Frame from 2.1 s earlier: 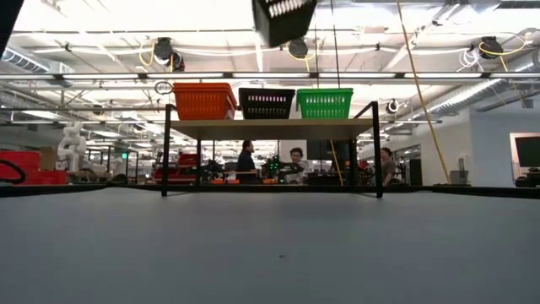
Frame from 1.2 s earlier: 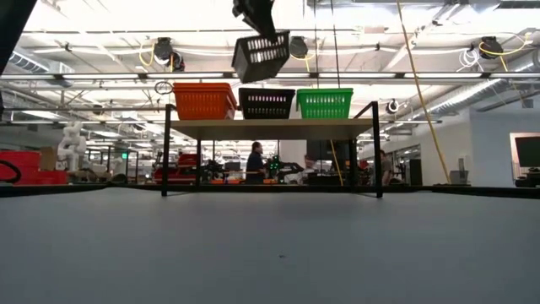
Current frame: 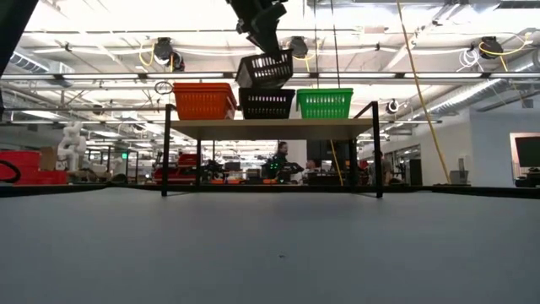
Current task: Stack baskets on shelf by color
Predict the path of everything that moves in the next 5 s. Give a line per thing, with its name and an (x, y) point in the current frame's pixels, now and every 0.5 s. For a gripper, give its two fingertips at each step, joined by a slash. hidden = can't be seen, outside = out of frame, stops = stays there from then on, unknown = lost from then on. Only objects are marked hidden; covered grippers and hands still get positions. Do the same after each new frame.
black plastic basket: (264, 71) (264, 71) (263, 72) (262, 73) (262, 73) (261, 75) (262, 77) (262, 77) (264, 88) (265, 96) (264, 100)
robot's left gripper: (285, 56)/(285, 56) (285, 56)/(285, 57) (281, 60)/(282, 60) (281, 60)/(282, 60) (282, 60)/(282, 60) (279, 63)/(279, 63) (279, 63)/(279, 63) (279, 62)/(279, 63) (273, 81)/(277, 82) (289, 48)/(292, 50) (273, 80)/(278, 84)

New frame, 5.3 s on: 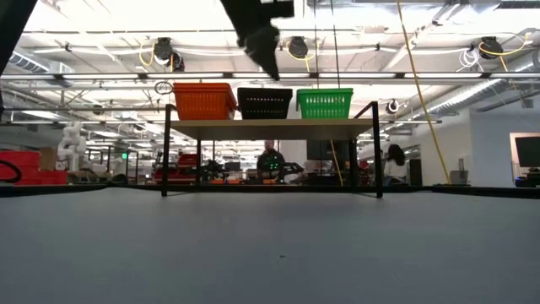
green plastic basket: hidden hidden hidden hidden hidden hidden hidden hidden (435, 66) (371, 50) (353, 50)
robot's left gripper: (279, 76)/(284, 79) (353, 14)/(362, 5) (443, 3)/outside outside outside outside outside outside outside (362, 8)/(363, 8) (353, 21)/(354, 22)

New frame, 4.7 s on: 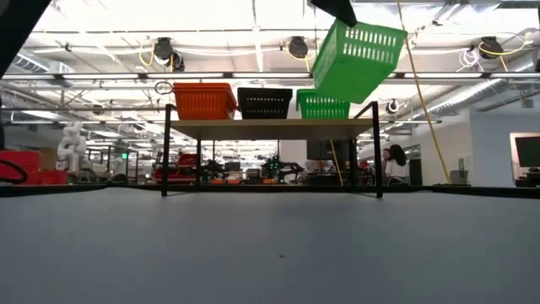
green plastic basket: (358, 60) (351, 43) (338, 30) (314, 56) (364, 148) (365, 181) (365, 181) (365, 179) (362, 170) (347, 131) (333, 92)
robot's left gripper: (359, 15)/(359, 15) (351, 21)/(352, 22) outside (326, 7)/(327, 9) (320, 12)/(321, 13) (341, 41)/(342, 42) (362, 104)/(365, 106) (371, 154)/(374, 159) (368, 154)/(368, 155) (363, 25)/(363, 25) outside

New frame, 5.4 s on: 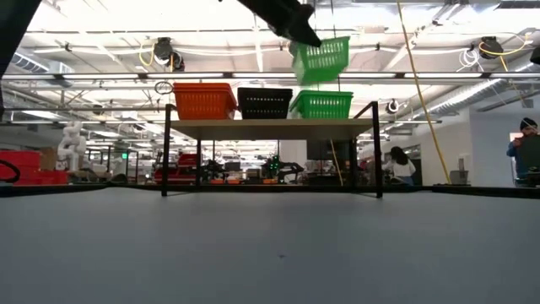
green plastic basket: (321, 61) (318, 88) (318, 88) (318, 88) (315, 85) (326, 68) (332, 62) (331, 67) stops
green plastic basket: (321, 106) (321, 106) (321, 106) (320, 106) (326, 105) (332, 105) stops
robot's left gripper: (323, 36)/(324, 36) (324, 48)/(325, 49) (323, 46)/(326, 47) (331, 55)/(336, 58) (324, 74)/(327, 76) (332, 65)/(332, 66) (341, 60)/(342, 60) stops

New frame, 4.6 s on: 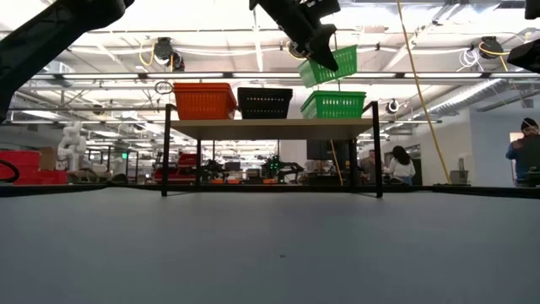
green plastic basket: (329, 67) (327, 68) (325, 71) (328, 68) (327, 68) (325, 70) (327, 70) (324, 71) (324, 74) (327, 84) (329, 95)
robot's left gripper: (340, 62)/(340, 62) (339, 62)/(340, 62) (339, 62)/(340, 62) (339, 62)/(339, 62) (339, 62)/(339, 62) (339, 62)/(340, 62) (339, 62)/(339, 62) (339, 62)/(340, 62) (338, 62)/(339, 62) (337, 67)/(338, 67) (337, 79)/(338, 79)

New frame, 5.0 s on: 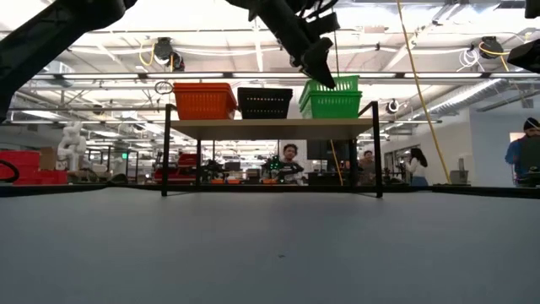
robot's left gripper: (337, 79)/(338, 79) (334, 65)/(339, 65) (325, 30)/(331, 27) (333, 38)/(338, 35) (287, 16)/(292, 9) (220, 23)/(221, 13) (172, 40)/(172, 40) (162, 78)/(162, 78) (152, 87)/(152, 87) (144, 71)/(144, 71) (139, 70)/(139, 70)
robot's right gripper: outside outside outside outside outside (428, 32)/(409, 38) (362, 30)/(361, 32) (412, 32)/(412, 32) (446, 6)/(445, 6) (448, 41)/(448, 41) (460, 34)/(460, 34)

